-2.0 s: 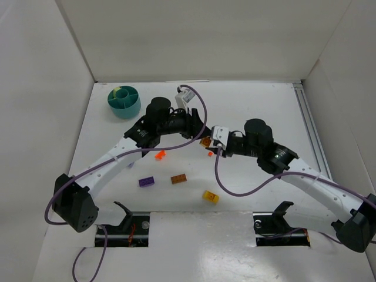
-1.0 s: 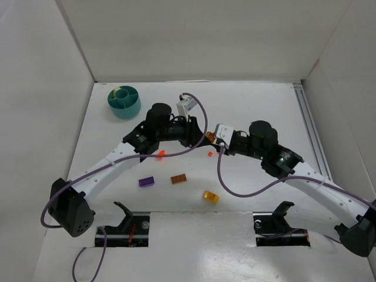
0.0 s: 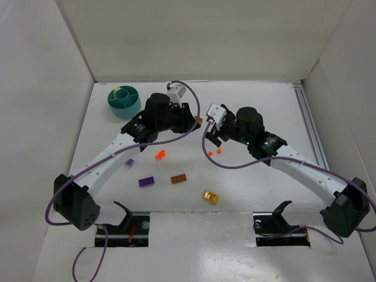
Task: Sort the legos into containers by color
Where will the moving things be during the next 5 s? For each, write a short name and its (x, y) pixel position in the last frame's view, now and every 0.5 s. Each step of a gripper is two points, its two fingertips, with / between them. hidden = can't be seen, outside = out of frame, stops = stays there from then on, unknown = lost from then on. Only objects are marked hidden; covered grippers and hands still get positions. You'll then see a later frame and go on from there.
yellow-orange lego brick: (197, 121) hidden hidden (117, 101) (118, 103) (119, 107) hidden hidden hidden hidden (119, 107)
yellow lego brick: (211, 197) (211, 197) (211, 197) (211, 197) (211, 197) (211, 197) (211, 197) (211, 197) (209, 195) (200, 181) (186, 161)
robot's left gripper: (195, 124)/(199, 125) (136, 110)/(140, 107) (113, 100)/(116, 97) (115, 101)/(118, 99) (115, 103)/(120, 98) (111, 108)/(127, 95) (131, 120)/(149, 108) (136, 135)/(154, 123) (132, 140)/(150, 129) (159, 141)/(175, 138) (180, 147)/(189, 151)
robot's right gripper: (204, 133)/(214, 116) (221, 119)/(237, 103) (233, 116)/(250, 103) (232, 119)/(248, 106) (231, 120)/(247, 107) (224, 128)/(237, 111) (213, 185)/(219, 165) (211, 206)/(218, 187) (210, 200)/(214, 193) (204, 186)/(207, 179) (187, 163)/(190, 154)

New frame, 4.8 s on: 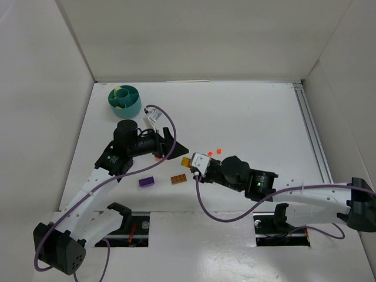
yellow lego brick: (187, 163) (184, 157) (183, 149) (182, 146) (182, 142) (156, 116) (128, 103) (118, 101) (119, 103) stops
robot's left gripper: (177, 146)/(188, 149) (182, 149)/(187, 152) (183, 152)/(185, 153) (182, 148)/(187, 151) (184, 143)/(186, 144) (159, 110)/(163, 108) (114, 98)/(117, 95) (114, 101)/(117, 98) (115, 102)/(117, 98) (113, 104)/(120, 95) (116, 103)/(132, 87)
robot's right gripper: (190, 167)/(193, 159) (186, 160)/(189, 152) (184, 153)/(188, 145) (182, 153)/(186, 145) (184, 148)/(188, 140) (192, 142)/(206, 124) (219, 132)/(236, 119) (228, 128)/(246, 118) (229, 128)/(246, 118) (229, 129)/(247, 119) (207, 154)/(214, 135)

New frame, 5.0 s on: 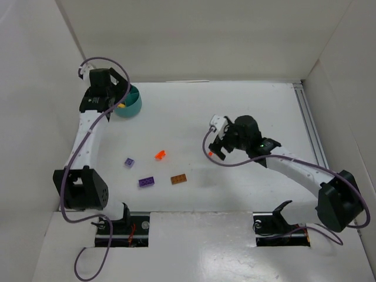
brown lego plate: (179, 179) (179, 179) (179, 179) (177, 178) (177, 177) (176, 177) (172, 176) (172, 176) (172, 176) (173, 174) (180, 169)
robot's left gripper: (114, 102)/(129, 86) (132, 131)/(149, 118) (126, 144)/(143, 130) (128, 149)/(145, 136) (149, 145)/(164, 140) (150, 144)/(166, 140) (150, 144)/(165, 140) (149, 145)/(164, 140) (148, 145)/(164, 140) (146, 146)/(162, 140) (145, 145)/(162, 140)
robot's right gripper: (210, 150)/(220, 132) (189, 184)/(186, 165) (182, 186)/(180, 174) (179, 182)/(178, 175) (179, 160)/(179, 159) (181, 182)/(179, 171) (176, 182)/(174, 170) (175, 181)/(172, 168) (172, 183)/(168, 169) (173, 179)/(171, 170) (178, 178)/(177, 171)

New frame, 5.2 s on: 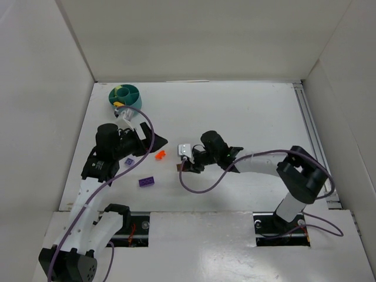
brown lego plate: (183, 167) (189, 146) (189, 145) (187, 143) (184, 138) (152, 102) (120, 87) (119, 91) (121, 92) stops
robot's left gripper: (152, 144)/(167, 140) (172, 150)/(182, 150) (176, 141)/(184, 142) (185, 144)/(187, 144) (183, 139)/(184, 139) (153, 102)/(155, 101) (116, 83)/(117, 81) (118, 88)/(120, 87) (117, 92)/(122, 89) (111, 101)/(127, 90) (117, 134)/(130, 117)
robot's right gripper: (182, 170)/(182, 163) (187, 150)/(188, 142) (185, 149)/(186, 140) (185, 148)/(185, 140) (185, 153)/(187, 134) (192, 136)/(202, 116) (217, 128)/(231, 113) (222, 131)/(236, 117) (222, 131)/(236, 117) (223, 131)/(237, 118) (225, 138)/(239, 124)

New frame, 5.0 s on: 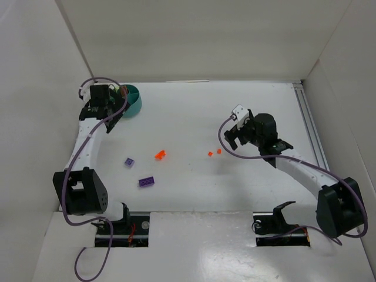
robot's left gripper: (114, 124)/(128, 107) (125, 166)/(136, 150) (126, 170)/(133, 159) (129, 167)/(132, 162) (125, 134)/(129, 129) (126, 99)/(131, 95) (126, 97)/(131, 94) (126, 91)/(130, 87) (128, 93)/(133, 90) (134, 97)/(139, 94) (131, 96)/(136, 93)
robot's right gripper: (225, 137)/(239, 123) (226, 144)/(241, 130) (227, 143)/(241, 130) (227, 143)/(241, 130) (228, 142)/(243, 129) (234, 131)/(251, 120) (238, 130)/(254, 119) (241, 128)/(257, 117) stops

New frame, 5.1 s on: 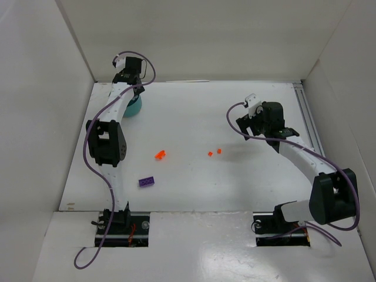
dark purple lego brick: (146, 182) (146, 182) (146, 182) (146, 182) (146, 182) (146, 182) (146, 173) hidden hidden hidden hidden
robot's left gripper: (130, 95)/(136, 92) (129, 99)/(143, 92) (134, 127)/(151, 115) (138, 183)/(150, 163) (142, 194)/(152, 173) (145, 191)/(151, 172) (146, 183)/(147, 178) (139, 129)/(142, 123) (129, 87)/(134, 83) (133, 84)/(138, 82) (133, 89)/(139, 88)
robot's right gripper: (242, 129)/(259, 118) (242, 129)/(259, 118) (232, 134)/(246, 121) (225, 152)/(237, 136) (226, 150)/(239, 134) (227, 149)/(240, 133) (228, 149)/(241, 133) (229, 148)/(243, 133) (234, 136)/(249, 122) (239, 136)/(254, 122) (238, 138)/(252, 124)

